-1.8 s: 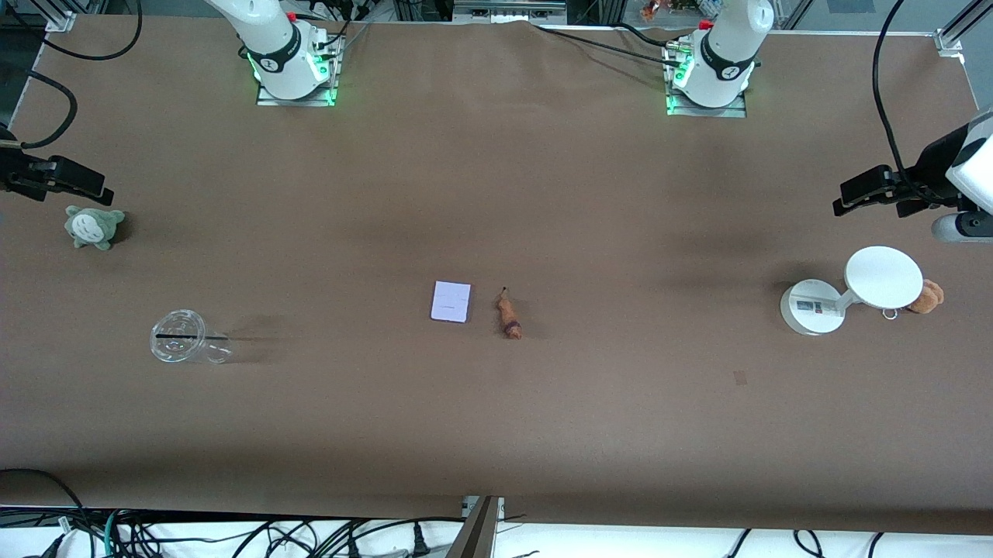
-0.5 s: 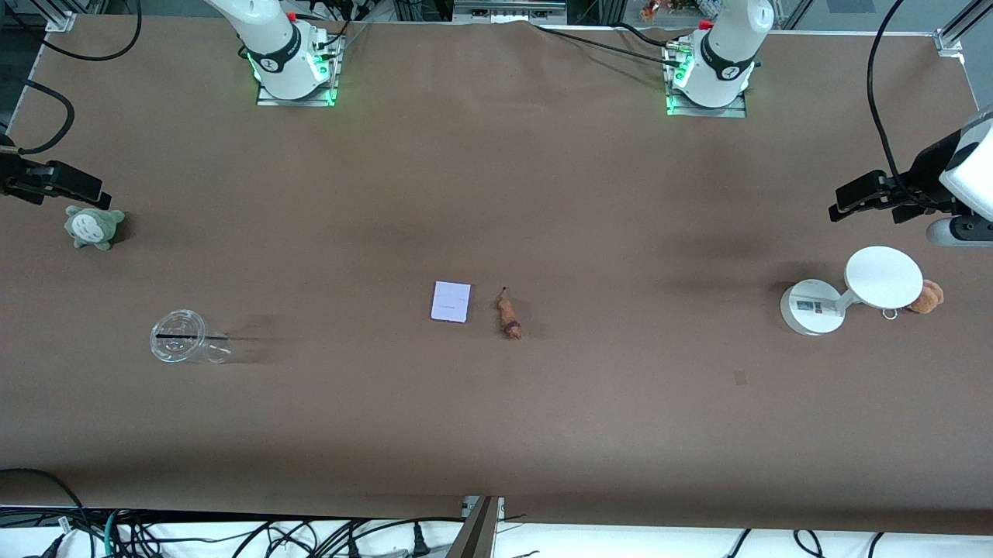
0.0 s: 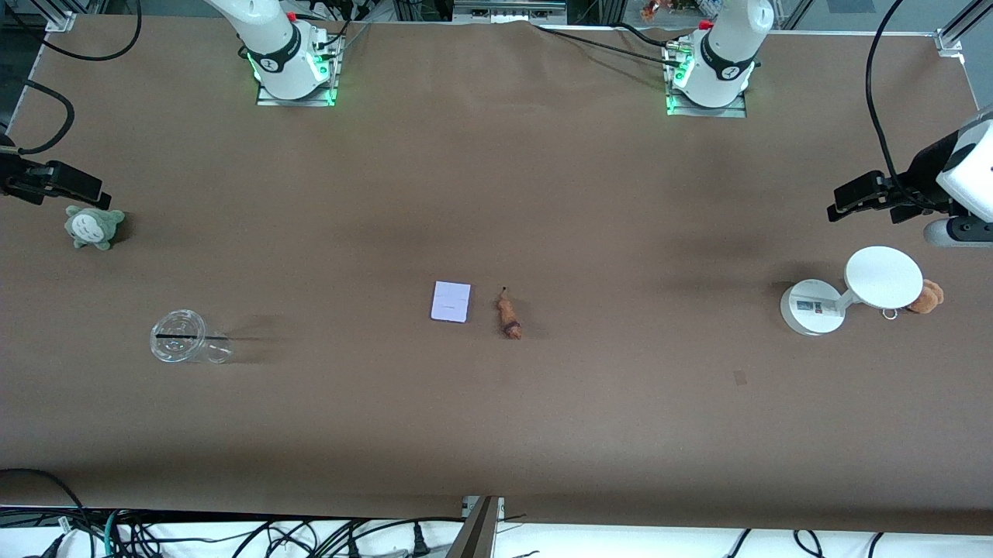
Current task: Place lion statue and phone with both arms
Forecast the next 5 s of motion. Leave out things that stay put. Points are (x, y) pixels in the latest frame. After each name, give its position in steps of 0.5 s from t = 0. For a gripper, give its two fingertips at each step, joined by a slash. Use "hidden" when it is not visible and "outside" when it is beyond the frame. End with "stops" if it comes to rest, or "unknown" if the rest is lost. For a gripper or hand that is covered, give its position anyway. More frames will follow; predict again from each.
robot's left gripper: (831, 215)/(889, 216) (830, 215)/(889, 217) (829, 216)/(887, 217) (830, 218)/(889, 219) (829, 218)/(888, 219) (762, 238)/(819, 237) (617, 284)/(667, 277) (500, 293)/(543, 280) (486, 316)/(524, 301) (486, 322)/(517, 309) (499, 322)/(513, 317)
robot's right gripper: (46, 199)/(106, 204) (46, 200)/(106, 205) (50, 208)/(110, 213) (69, 223)/(127, 227) (77, 226)/(134, 229) (93, 228)/(152, 229) (105, 229)/(164, 229) (124, 230)/(183, 227) (128, 230)/(187, 226) (130, 231)/(188, 227) (138, 233)/(196, 229)

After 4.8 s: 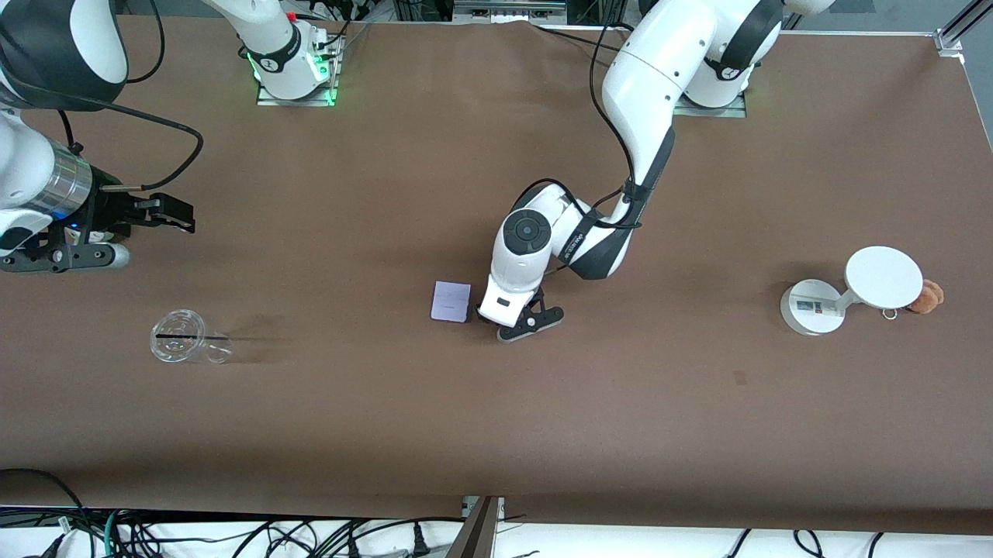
small brown lion statue: hidden hidden hidden (701, 335) (731, 330) stops
lavender folded phone: (450, 302) (450, 302) (450, 302) (450, 302) (450, 302) (450, 302) (450, 302) (450, 302) (412, 317) (368, 333) (309, 335)
robot's left gripper: (494, 320)/(512, 313) (518, 336)/(533, 332) (593, 348)/(608, 346) (700, 330)/(716, 331) (716, 324)/(731, 325) (718, 325)/(733, 326) (722, 329)/(737, 331) (716, 329)/(745, 332) (710, 330)/(751, 335) (708, 328)/(752, 335) (749, 293)/(799, 300)
robot's right gripper: (131, 231)/(190, 227) (147, 234)/(205, 230) (235, 257)/(287, 254) (339, 295)/(385, 299) (404, 305)/(446, 312) (422, 305)/(462, 311) (426, 304)/(466, 309) (431, 303)/(470, 308) (429, 309)/(463, 313) (351, 337)/(387, 339) (286, 338)/(323, 340)

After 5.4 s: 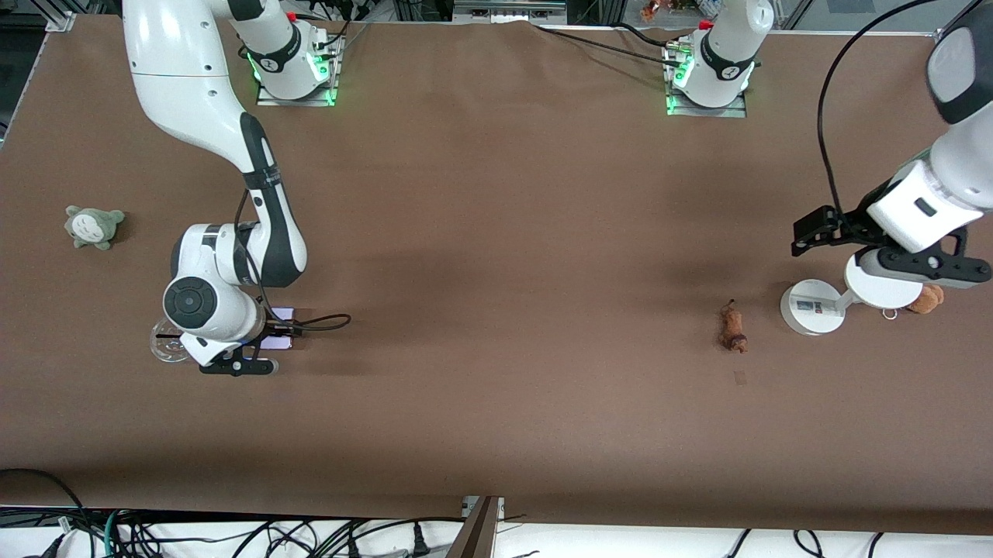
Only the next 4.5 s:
robot's left gripper: (794, 252)/(852, 260) (826, 224)/(888, 233) (854, 222)/(916, 228) (854, 225)/(916, 230) (850, 229)/(911, 234) (858, 230)/(919, 234) (870, 227)/(932, 229) stops
robot's right gripper: (254, 331)/(291, 333) (255, 323)/(291, 324) (254, 335)/(290, 336) (258, 344)/(294, 345) (255, 351)/(299, 352) (210, 334)/(261, 331) (125, 290)/(183, 286) (83, 225)/(143, 220) (63, 192)/(126, 186) (64, 198)/(126, 192)

